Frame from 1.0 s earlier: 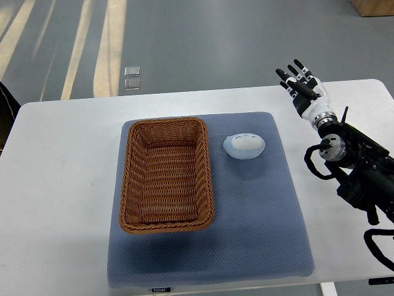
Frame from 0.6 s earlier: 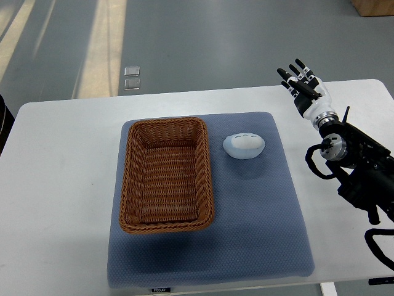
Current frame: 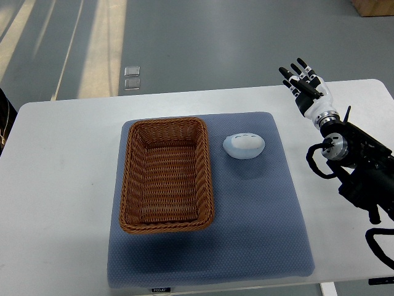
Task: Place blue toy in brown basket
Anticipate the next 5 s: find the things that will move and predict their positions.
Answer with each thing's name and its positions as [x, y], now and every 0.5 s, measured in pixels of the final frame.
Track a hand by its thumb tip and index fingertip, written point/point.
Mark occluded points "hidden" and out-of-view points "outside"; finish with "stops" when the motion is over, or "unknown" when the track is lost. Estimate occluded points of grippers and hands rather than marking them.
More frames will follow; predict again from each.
light blue plush toy: [244, 146] [244, 146] [244, 146] [244, 146] [244, 146] [244, 146] [244, 146] [245, 147] [245, 144] [241, 103] [174, 123]
black and white robot hand: [293, 80]/[281, 69] [295, 73]/[284, 62] [312, 51]/[298, 40] [294, 87]/[273, 71] [276, 123]/[248, 102] [260, 152]/[229, 128] [254, 151]/[229, 130] [248, 151]/[230, 133] [243, 147]/[231, 132] [238, 107]/[227, 89] [172, 126]/[158, 107]

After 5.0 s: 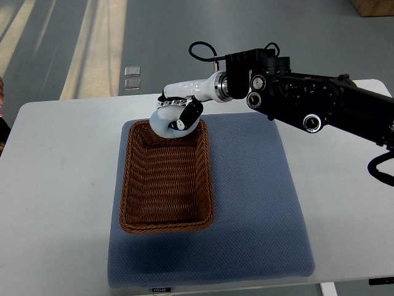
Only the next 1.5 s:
light blue plush toy: [174, 123] [155, 162] [153, 173] [153, 173]
black and white robot hand: [172, 126]/[158, 107] [161, 173]/[139, 151] [166, 178]/[136, 146] [179, 93]/[170, 52]

